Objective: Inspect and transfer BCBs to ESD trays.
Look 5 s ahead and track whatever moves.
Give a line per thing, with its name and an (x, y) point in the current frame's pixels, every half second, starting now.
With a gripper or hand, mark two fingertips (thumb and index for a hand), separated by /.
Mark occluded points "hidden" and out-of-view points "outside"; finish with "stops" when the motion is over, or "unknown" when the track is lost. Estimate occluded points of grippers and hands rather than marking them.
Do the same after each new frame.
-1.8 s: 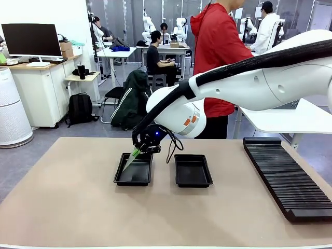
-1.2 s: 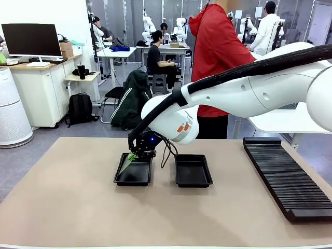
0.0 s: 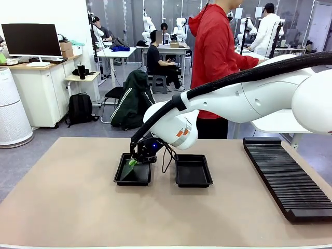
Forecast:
green circuit board: (127, 170) (130, 171) (133, 172) stops
robot's right gripper: (131, 164)/(130, 163) (136, 166)/(129, 161) (147, 164)/(136, 158) (163, 157)/(144, 152) (176, 145)/(154, 141) (178, 141)/(156, 137) stops

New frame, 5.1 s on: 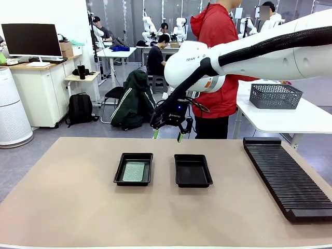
robot's left gripper: (4, 63)/outside (4, 63)/outside (4, 63)/outside (4, 63)/outside (4, 63)/outside (27, 66)/(6, 76) (58, 86)/(35, 94) (90, 110)/(66, 117) (106, 118)/(84, 124) (115, 124)/(94, 130) (116, 123)/(94, 129)
robot's right gripper: (177, 141)/(156, 137) (177, 141)/(156, 137) (177, 141)/(156, 137) (177, 141)/(156, 137) (177, 141)/(156, 137) (177, 141)/(156, 137) (177, 141)/(156, 137) (177, 141)/(155, 137) (177, 140)/(156, 136) (186, 140)/(165, 132) (185, 140)/(164, 132)

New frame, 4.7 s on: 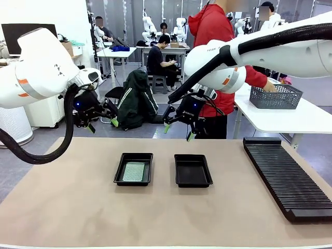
hand on the left: (275, 89)/(277, 93) (274, 92)/(276, 95) (273, 93)/(275, 96) outside outside outside (258, 68)/(258, 72) (259, 70)/(259, 74) (261, 70)/(261, 74) (265, 69)/(265, 73) (268, 69)/(268, 73)
robot's left gripper: (116, 125)/(95, 131) (116, 124)/(94, 130) (118, 137)/(97, 140) (127, 156)/(106, 156) (130, 163)/(109, 162) (131, 166)/(111, 165) (127, 169)/(112, 168) (125, 169)/(115, 168) (121, 169)/(117, 169) stops

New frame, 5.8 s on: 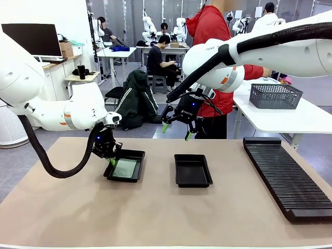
green circuit board: (125, 168) (110, 166) (95, 163) (78, 164) (66, 168) (66, 170) (67, 172) stops
black plastic tray: (125, 165) (109, 163) (94, 161) (77, 161) (65, 164) (63, 168) stops
hand on the left: (270, 70)/(270, 74) (270, 70)/(270, 74) (270, 70)/(270, 74) (273, 71)/(272, 74) (274, 70)/(273, 73) (269, 70)/(269, 73) (269, 70)/(269, 73) (267, 69)/(267, 73) (266, 69)/(266, 73) outside (178, 116)/(178, 120)
hand on the right: outside outside outside outside outside outside outside outside outside (245, 85)/(247, 89) (263, 100)/(266, 103)
robot's left gripper: (113, 164)/(112, 164) (104, 160)/(104, 160) (85, 157)/(84, 157) (66, 160)/(65, 161) (54, 164)/(53, 164) (52, 167)/(51, 167) (53, 170)/(53, 170) (57, 169)/(49, 171) (59, 166)/(45, 170) (59, 159)/(40, 164) (52, 146)/(32, 150)

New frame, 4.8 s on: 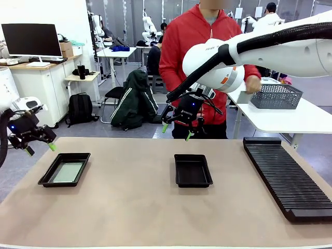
green circuit board: (245, 97) (287, 123) (283, 159) (283, 162) stops
hand on the left: (181, 111)/(183, 115) (174, 123)/(172, 128) (173, 120)/(171, 126) (173, 121)/(172, 126) (171, 125)/(169, 130) (168, 131)/(166, 135) (175, 136)/(172, 139) (181, 133)/(178, 136) (194, 126)/(191, 129) (211, 122)/(208, 125) (222, 126)/(219, 129)
hand on the right: (247, 91)/(250, 93) (287, 114)/(289, 118) (284, 150)/(285, 154) (284, 155)/(287, 160) (271, 138)/(274, 143) (247, 112)/(250, 116) (223, 110)/(225, 115) (218, 108)/(219, 112) (213, 105)/(214, 108) outside outside
robot's left gripper: (54, 151)/(34, 155) (50, 142)/(29, 146) stops
robot's right gripper: (185, 140)/(164, 132) (185, 140)/(164, 132) (185, 140)/(164, 132) (185, 140)/(164, 132) (185, 140)/(164, 132) (185, 139)/(164, 131) (202, 128)/(180, 121) (241, 110)/(219, 106) (274, 97)/(257, 96) (300, 93)/(293, 100) (310, 94)/(314, 104)

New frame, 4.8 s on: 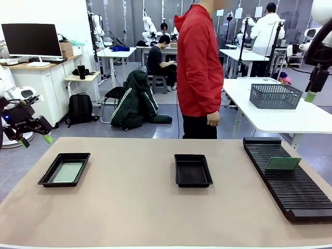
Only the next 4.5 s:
hand on the left: (218, 123)/(216, 126) (227, 130)/(224, 133) (228, 131)/(225, 134) stops
robot's right gripper: (308, 93)/(308, 102) (310, 97)/(318, 107) (308, 96)/(316, 108) (308, 96)/(316, 108) (301, 102)/(311, 114) (297, 112)/(308, 124) (293, 123)/(305, 137) (290, 133)/(302, 147) (287, 141)/(299, 156) (284, 146)/(295, 162)

